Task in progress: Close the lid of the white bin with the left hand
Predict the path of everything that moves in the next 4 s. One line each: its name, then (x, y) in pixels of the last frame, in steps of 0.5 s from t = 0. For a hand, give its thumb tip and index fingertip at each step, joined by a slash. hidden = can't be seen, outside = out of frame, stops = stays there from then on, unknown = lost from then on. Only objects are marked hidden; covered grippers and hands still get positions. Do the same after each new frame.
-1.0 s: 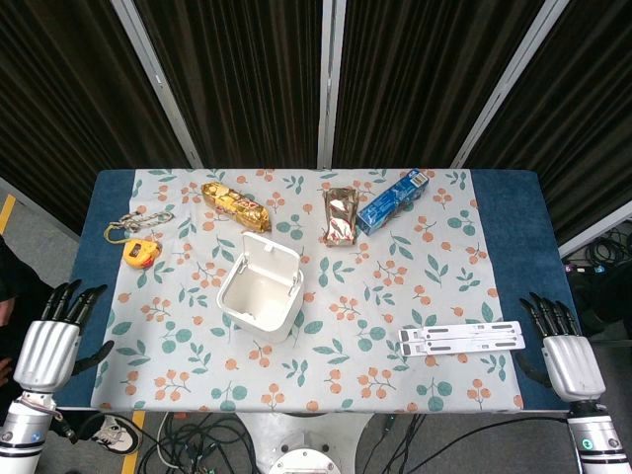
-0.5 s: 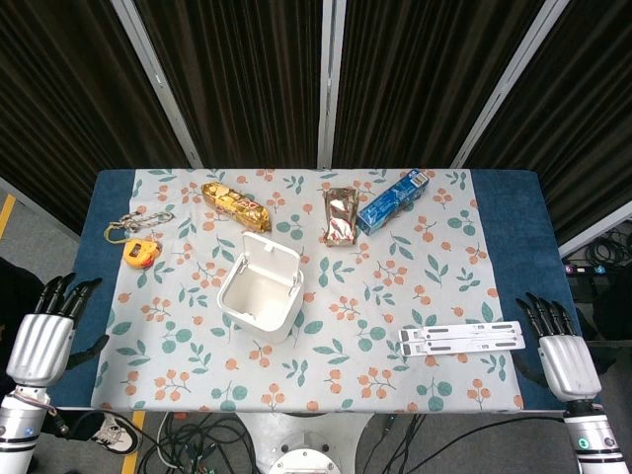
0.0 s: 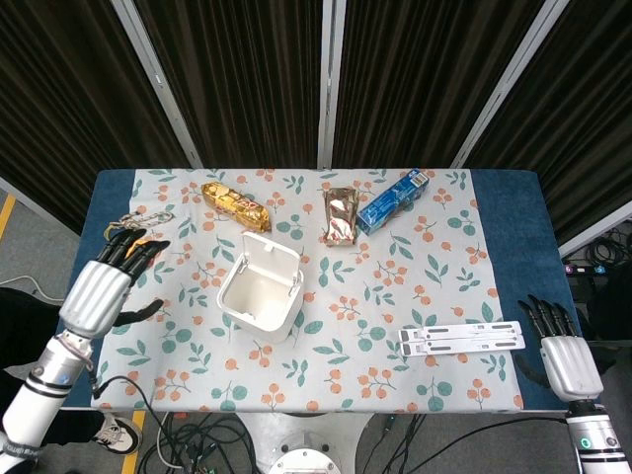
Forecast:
white bin lid: (271, 259) (271, 259) (271, 259) (269, 265) (264, 283) (263, 288) stops
left robot hand: (162, 301)/(169, 242) (231, 279)/(256, 222) (256, 285)/(286, 233) (245, 309)/(278, 257) (227, 334)/(261, 283) (223, 347)/(254, 295) (227, 349)/(258, 299) (204, 329)/(226, 272) (105, 340)/(100, 282)

